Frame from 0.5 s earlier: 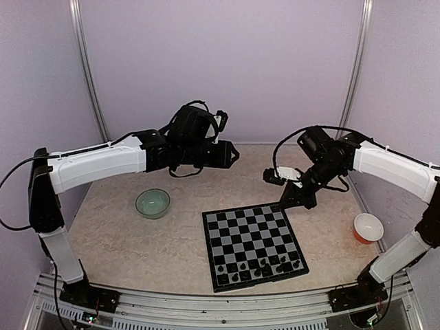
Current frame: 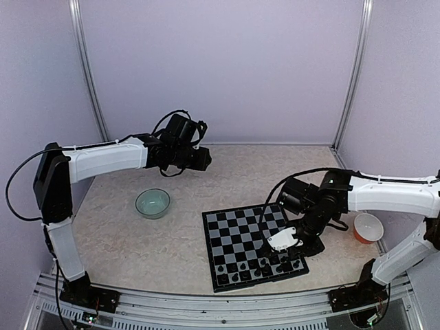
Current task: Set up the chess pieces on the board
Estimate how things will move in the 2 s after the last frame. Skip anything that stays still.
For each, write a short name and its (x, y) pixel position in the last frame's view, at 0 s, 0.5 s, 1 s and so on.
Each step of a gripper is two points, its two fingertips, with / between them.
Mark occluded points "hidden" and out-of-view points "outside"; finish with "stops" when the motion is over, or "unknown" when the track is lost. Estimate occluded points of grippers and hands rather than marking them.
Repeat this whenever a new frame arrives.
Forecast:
robot's right gripper: (292, 256)/(291, 255) (294, 262)/(293, 261) (291, 264)/(290, 263) (289, 265)/(288, 262) (290, 268)/(288, 262)

